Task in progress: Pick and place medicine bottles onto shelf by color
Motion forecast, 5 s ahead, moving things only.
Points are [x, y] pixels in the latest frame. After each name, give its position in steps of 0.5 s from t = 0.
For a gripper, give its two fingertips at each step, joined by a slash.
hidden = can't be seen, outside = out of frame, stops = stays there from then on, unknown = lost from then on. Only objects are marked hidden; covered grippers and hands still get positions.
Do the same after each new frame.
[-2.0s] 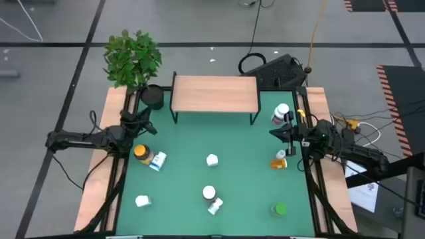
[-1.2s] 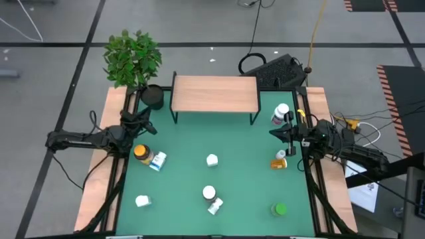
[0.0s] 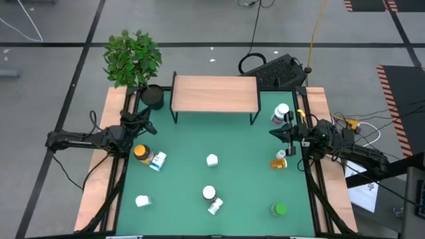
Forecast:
robot's left gripper: [151, 107]/[151, 108] [151, 107]/[151, 108] [151, 107]/[151, 108] [151, 107]/[151, 108] [152, 108]/[153, 108] [157, 115]/[157, 115] [151, 137]/[154, 141] [139, 143]/[149, 152] [135, 147]/[146, 155] [138, 148]/[145, 154] [145, 142]/[151, 148]
robot's right gripper: [268, 133]/[268, 133] [268, 133]/[268, 133] [268, 133]/[268, 133] [269, 133]/[269, 133] [270, 119]/[270, 119] [266, 128]/[266, 125] [257, 130]/[258, 121] stops

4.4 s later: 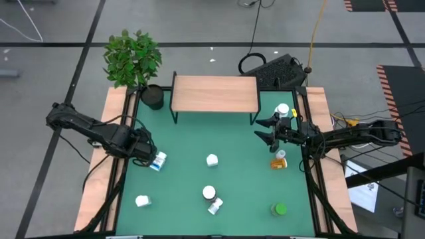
brown bottle with yellow cap: hidden hidden hidden [186, 95] [184, 77] stops
robot's left gripper: [138, 149]/[145, 154] [142, 145]/[148, 151] [158, 119]/[164, 127] [180, 83]/[185, 91] [174, 68]/[179, 75] [175, 69]/[180, 76] [174, 67]/[182, 77] [173, 64]/[181, 76] [194, 114]/[199, 129] [208, 168]/[213, 183] [208, 181]/[210, 196]
robot's right gripper: [255, 132]/[256, 123] [255, 131]/[256, 122] [255, 129]/[257, 120] [255, 130]/[256, 121] [254, 129]/[257, 120] [254, 129]/[257, 120] [254, 129]/[257, 120] [254, 128]/[257, 119] [254, 132]/[256, 122] [253, 147]/[252, 137] [253, 146]/[253, 136]

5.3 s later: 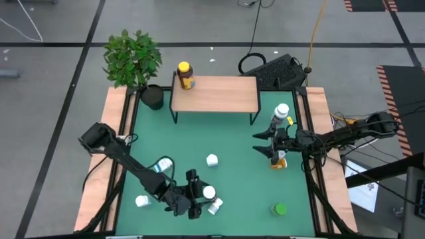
gray bottle with white cap: [209, 195] [211, 188] [209, 172] [195, 122] [188, 91] [187, 89] stops
robot's left gripper: [210, 186]/[212, 201] [214, 186]/[215, 198] [212, 164]/[214, 175] [193, 97]/[199, 105] [185, 82]/[192, 89] [184, 79]/[192, 85] [184, 77]/[191, 84] [183, 77]/[193, 86] [181, 80]/[190, 92] [192, 107]/[200, 121] [203, 121]/[209, 136]
robot's right gripper: [254, 147]/[254, 137] [254, 147]/[254, 136] [254, 148]/[253, 138] [254, 149]/[253, 139] [254, 148]/[254, 138] [254, 148]/[254, 138] [254, 148]/[254, 138] [254, 148]/[254, 137] [249, 133]/[254, 123] [273, 108]/[282, 99] [278, 110]/[287, 104]

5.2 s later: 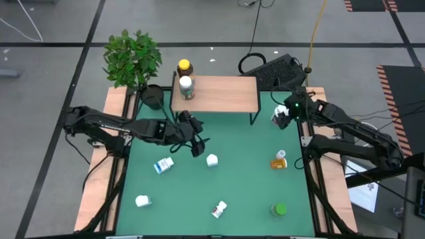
large white bottle with purple label: [280, 114] [280, 114] [280, 114] [279, 114] [277, 113] [276, 112] [274, 110] [276, 100] [269, 98] [249, 124] [227, 146]
robot's left gripper: [204, 123]/[210, 138] [203, 125]/[210, 139] [201, 123]/[208, 138] [200, 124]/[207, 138] [201, 126]/[208, 140] [201, 127]/[208, 142] [202, 126]/[208, 141] [201, 122]/[208, 136] [200, 123]/[208, 137] [202, 127]/[209, 141] [213, 135]/[218, 150]
robot's right gripper: [278, 113]/[287, 107] [277, 114]/[289, 108] [274, 110]/[286, 103] [278, 113]/[290, 107] [272, 114]/[284, 110] [269, 115]/[280, 109] [269, 114]/[276, 109] [273, 100]/[282, 96] [264, 103]/[271, 96] [242, 139]/[245, 128] [220, 155]/[223, 145]

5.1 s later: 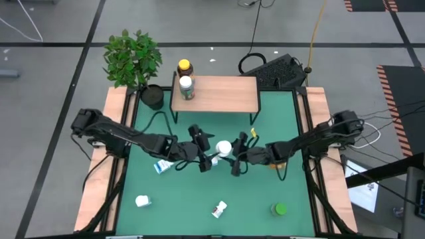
large white bottle with purple label: [223, 151] [221, 151] [221, 150] [207, 136] [195, 123] [193, 113] [190, 102] [187, 96] [186, 97] stops
robot's left gripper: [215, 136]/[220, 151] [223, 138]/[227, 154] [223, 140]/[226, 150] [217, 134]/[220, 145] [189, 102]/[195, 112] [185, 86]/[193, 93] [185, 85]/[193, 93] [186, 85]/[195, 93] [184, 85]/[194, 94] [179, 80]/[191, 92] [169, 100]/[178, 109]
robot's right gripper: [220, 155]/[222, 146] [218, 156]/[221, 146] [218, 155]/[221, 145] [219, 154]/[224, 139] [237, 147]/[242, 132] stops

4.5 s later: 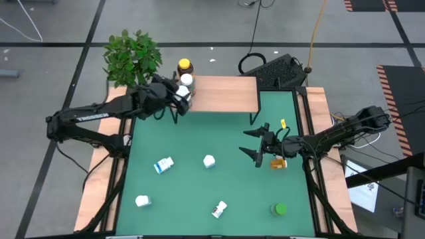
small square white bottle: [209, 161] [209, 161] [209, 161] [209, 161] [209, 161] [209, 161] [209, 161] [209, 161] [209, 161] [209, 161] [213, 145]
robot's left gripper: [179, 80]/[191, 92] [169, 100]/[178, 109] [174, 104]/[180, 108] [174, 101]/[179, 105] [174, 98]/[179, 102] [173, 101]/[177, 105] [184, 132]/[186, 138] [193, 140]/[196, 146] [187, 137]/[190, 143] stops
robot's right gripper: [239, 147]/[243, 132] [239, 148]/[243, 133] [239, 147]/[243, 133] [239, 147]/[243, 133] [239, 147]/[243, 133] [239, 148]/[243, 134] [242, 168]/[240, 152] [231, 171]/[228, 155] [211, 167]/[208, 152] [208, 164]/[206, 156] [210, 152]/[210, 145]

